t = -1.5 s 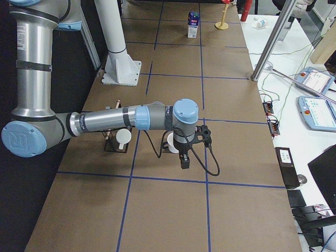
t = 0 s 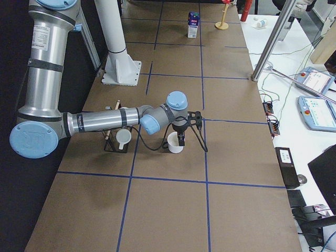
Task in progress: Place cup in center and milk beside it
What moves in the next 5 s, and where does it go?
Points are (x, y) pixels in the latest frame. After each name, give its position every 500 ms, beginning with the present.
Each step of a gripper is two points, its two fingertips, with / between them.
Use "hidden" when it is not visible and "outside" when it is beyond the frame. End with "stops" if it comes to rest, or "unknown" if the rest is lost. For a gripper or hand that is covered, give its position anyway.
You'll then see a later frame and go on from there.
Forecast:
white mug with black handle: (174, 143) (174, 143) (174, 143) (178, 135) (184, 118) (191, 101) (195, 86) (197, 75) (194, 75) stops
robot's right gripper: (181, 129)/(182, 144) (179, 136)/(180, 151) (177, 142)/(178, 154) (178, 148)/(178, 149) (180, 136)/(180, 137) (191, 105)/(191, 106) (196, 84)/(196, 84) (196, 77)/(196, 78) (193, 78)/(193, 78) (192, 77)/(192, 79) (199, 68)/(197, 77)

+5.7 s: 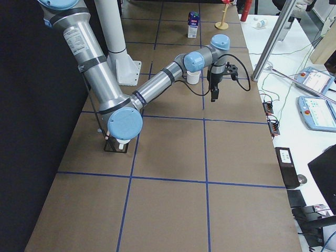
blue and white milk carton: (193, 25) (193, 25) (193, 25) (193, 25) (193, 25) (193, 25) (193, 25) (193, 25) (193, 25) (195, 31) (196, 41)
robot's left gripper: outside outside outside/(197, 4) (196, 8)/(196, 12) (196, 9)/(196, 14) (196, 11)/(195, 16) (195, 14)/(194, 19) (194, 17)/(193, 22) (194, 20)/(194, 22) (197, 17)/(197, 20) (198, 29)/(198, 32)
robot's right gripper: (210, 90)/(212, 102) (199, 130)/(204, 145) (189, 144)/(194, 161) (189, 144)/(194, 161) (188, 144)/(193, 161) (188, 145)/(193, 162) (187, 145)/(192, 162) stops

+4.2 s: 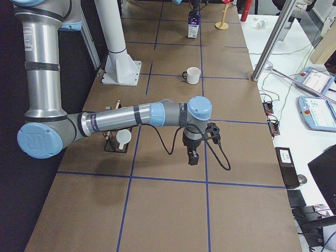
blue and white milk carton: (194, 25) (195, 35) (197, 45) (196, 52) (194, 57) (191, 62) stops
robot's left gripper: (195, 19)/(194, 22) (199, 18)/(198, 21) (198, 36)/(199, 39) (197, 50)/(197, 54) (193, 55)/(193, 59) (193, 54)/(193, 60) (195, 47)/(196, 55) (199, 26)/(198, 32) (202, 3)/(199, 8) outside outside/(182, 0)

